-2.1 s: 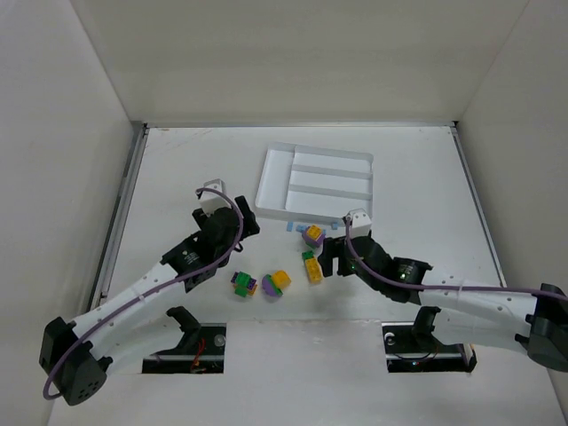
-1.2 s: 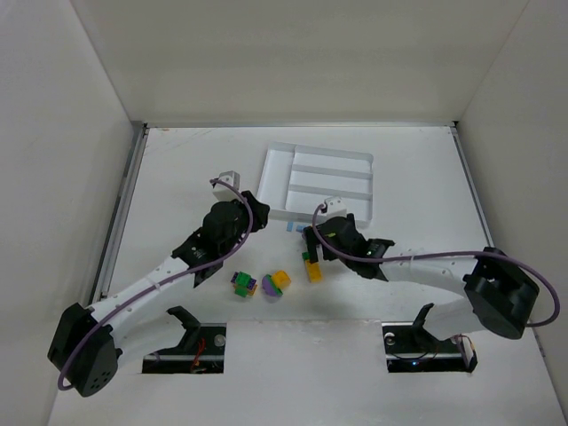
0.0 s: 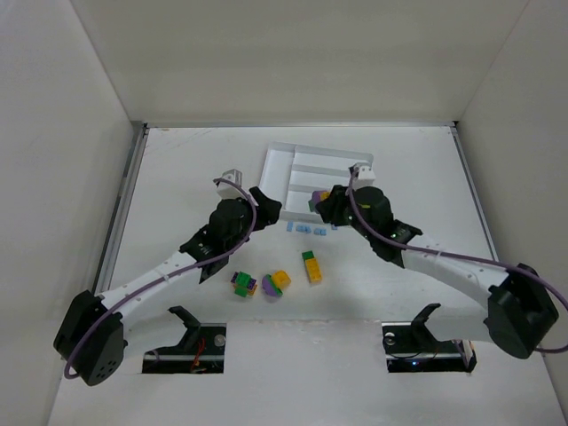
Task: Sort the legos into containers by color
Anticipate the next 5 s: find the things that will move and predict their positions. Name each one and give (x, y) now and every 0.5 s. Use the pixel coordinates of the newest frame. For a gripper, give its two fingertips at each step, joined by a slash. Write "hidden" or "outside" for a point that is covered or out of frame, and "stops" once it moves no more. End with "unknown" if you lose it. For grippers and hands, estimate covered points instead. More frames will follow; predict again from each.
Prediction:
small green square brick: (313, 205) (303, 184) hidden hidden hidden (286, 183) (284, 181) (287, 179) (291, 178) hidden hidden
purple oval brick with blue print: (319, 201) (311, 182) (302, 179) (297, 178) (296, 179) (296, 181) (294, 180) (309, 181) (333, 186) (346, 191) (342, 195)
small yellow brick: (325, 197) (323, 179) (314, 176) (308, 174) (307, 175) (308, 177) (307, 176) (321, 179) (344, 184) (355, 189) (352, 192)
robot's left gripper: (263, 207)/(280, 203) (281, 193)/(292, 185) (282, 186)/(290, 177) (281, 180)/(286, 175) (280, 180)/(286, 171) (277, 187)/(284, 177) (282, 185)/(286, 179) (280, 187)/(283, 182) (292, 181)/(300, 177) (304, 198)/(314, 196) (297, 198)/(314, 195)
robot's right gripper: (317, 205)/(326, 204) (311, 182)/(316, 184) (299, 181)/(302, 185) (295, 181)/(296, 186) (294, 180)/(295, 185) (296, 182)/(297, 186) (293, 181)/(294, 186) (299, 182)/(299, 187) (333, 188)/(338, 191) (343, 194)/(350, 197) (341, 197)/(348, 200)

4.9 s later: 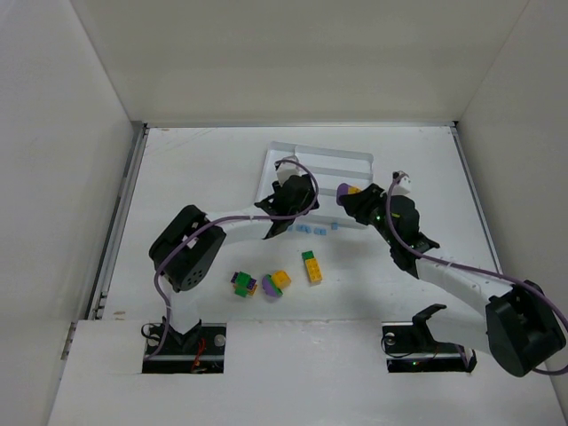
purple oval brick with blue print: (343, 194) (335, 196) (313, 200) (298, 201) (294, 201) (292, 200) (292, 204) (293, 207) (286, 209) (278, 210) (274, 213)
small yellow brick: (353, 192) (346, 194) (325, 196) (310, 197) (304, 196) (303, 195) (303, 202) (304, 205) (308, 188) (312, 171) (317, 169)
robot's left gripper: (298, 199)/(315, 196) (290, 202)/(305, 193) (285, 201)/(292, 190) (285, 196)/(290, 186) (290, 195)/(293, 189) (288, 194)/(290, 188) (288, 198)/(290, 193) (287, 201)/(290, 195) (269, 203)/(271, 198) (269, 205)/(272, 200) (267, 207)/(270, 203)
robot's right gripper: (341, 196)/(348, 199) (332, 198)/(337, 200) (313, 201)/(315, 205) (298, 203)/(299, 208) (292, 201)/(292, 206) (292, 199)/(293, 209) (303, 194)/(303, 201) (304, 196)/(305, 200) (320, 187)/(320, 192) (316, 164)/(322, 168) (318, 165)/(326, 167)

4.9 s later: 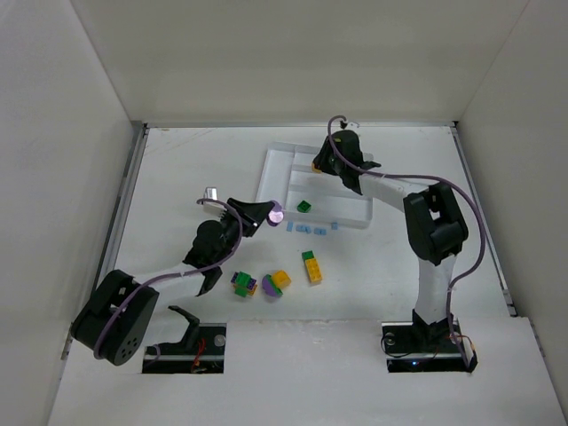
purple oval brick with blue print: (274, 213) (273, 212) (289, 186) hidden hidden hidden (318, 158) stops
small yellow brick: (317, 167) (317, 177) stops
long green brick: (310, 261) (310, 261) (310, 261) (310, 261) (310, 261) (310, 261) (310, 261) (310, 261) (310, 261) (310, 252) (311, 226)
long yellow brick: (313, 270) (313, 270) (313, 270) (313, 270) (313, 270) (313, 270) (313, 270) (313, 270) hidden hidden (317, 234)
robot's left gripper: (268, 206)/(272, 202) (265, 207)/(269, 203) (281, 181)/(287, 176) (298, 161)/(306, 155) (304, 152)/(312, 146) (304, 154)/(315, 145) (293, 163)/(304, 157) (268, 204)/(281, 200) (263, 211)/(275, 207) (274, 217)/(289, 215) (291, 217)/(305, 215)
robot's right gripper: (316, 161)/(324, 163) (311, 169)/(327, 172) (342, 187)/(348, 188) (344, 206)/(357, 211) (343, 203)/(356, 209) (341, 204)/(354, 209) (333, 210)/(339, 212) (300, 258)/(320, 252) (311, 275)/(329, 269) (314, 264)/(324, 261) (314, 241)/(323, 239)

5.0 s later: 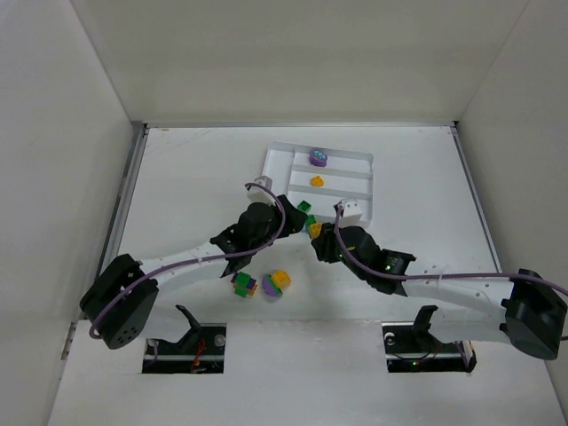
long green brick: (311, 225) (308, 224) (300, 223) (289, 227) (284, 228) (285, 227) (291, 223) (310, 206) (326, 206) stops
long yellow brick: (317, 234) (313, 231) (320, 215) (329, 181) hidden hidden (303, 177) stops
robot's left gripper: (292, 217)/(305, 214) (302, 211)/(308, 209) (296, 208)/(300, 206) (284, 214)/(288, 212) (280, 215)/(283, 213) (278, 215)/(282, 213) (285, 210)/(289, 208) (305, 194)/(309, 192) (314, 188)/(321, 185) (296, 191)/(307, 186) (261, 200)/(272, 195)
robot's right gripper: (313, 240)/(323, 239) (309, 237)/(318, 235) (313, 223)/(322, 222) (325, 186)/(334, 187) (309, 178)/(318, 178) (303, 182)/(312, 180) (304, 173)/(322, 171) (336, 203)/(342, 204) (336, 205)/(342, 206) (318, 218)/(326, 217) (280, 277)/(300, 260)

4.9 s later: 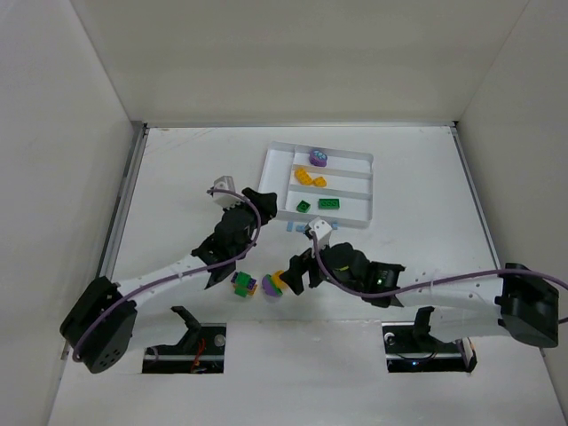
yellow rounded brick with orange print: (280, 280) (280, 280) (282, 279) (282, 278) (297, 254) (309, 236) (313, 227) (313, 223) (314, 220) (320, 214) hidden
flat green plate: (274, 285) (274, 285) (275, 283) (275, 283) (291, 257) (301, 239) (306, 230) (305, 227) (303, 227) (294, 226) (290, 229)
purple curved brick: (270, 287) (270, 287) (271, 285) (271, 285) (287, 260) (296, 241) (301, 232) (300, 229) (298, 230) (289, 229) (285, 232)
robot's left gripper: (262, 199)/(274, 193) (252, 213)/(264, 208) (246, 218)/(258, 213) (246, 221)/(259, 217) (256, 221)/(273, 216) (278, 221)/(293, 216) (290, 222)/(301, 217) (293, 222)/(300, 217) (294, 217)/(299, 213) (284, 219)/(288, 216) (279, 224)/(285, 221)
robot's right gripper: (280, 274)/(300, 258) (271, 288)/(292, 272) (270, 281)/(288, 270) (271, 283)/(285, 275) (288, 260)/(301, 256) (302, 235)/(313, 232) (305, 229)/(315, 227) (303, 225)/(312, 224) (304, 220)/(311, 222) (312, 213)/(319, 215) (327, 178)/(337, 185)

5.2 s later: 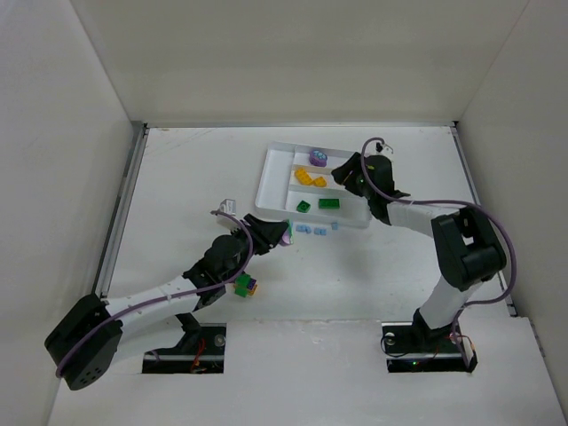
flat green plate: (289, 232) (290, 229) (290, 221) (288, 212) (289, 215) (291, 220) (293, 224) (297, 226) (311, 218) (321, 205) (315, 202)
purple curved brick: (284, 234) (285, 231) (285, 223) (283, 215) (284, 217) (287, 223) (288, 227) (286, 231) (283, 231) (279, 228) (280, 227)
robot's left gripper: (279, 225)/(285, 222) (278, 223)/(285, 220) (279, 214)/(285, 211) (279, 202)/(282, 199) (284, 210)/(286, 208) (285, 215)/(286, 212) (288, 217)/(290, 215) (284, 223)/(285, 221) (280, 223)/(281, 221) (273, 221)/(275, 219) (273, 218)/(277, 216)
robot's right gripper: (333, 172)/(345, 179) (332, 167)/(349, 174) (326, 179)/(339, 184) (296, 213)/(304, 215) (293, 220)/(294, 221) (294, 228)/(295, 228) (293, 226)/(294, 227) (291, 230)/(292, 231) (308, 221)/(308, 221) (318, 197)/(324, 200) (314, 206)/(323, 205)

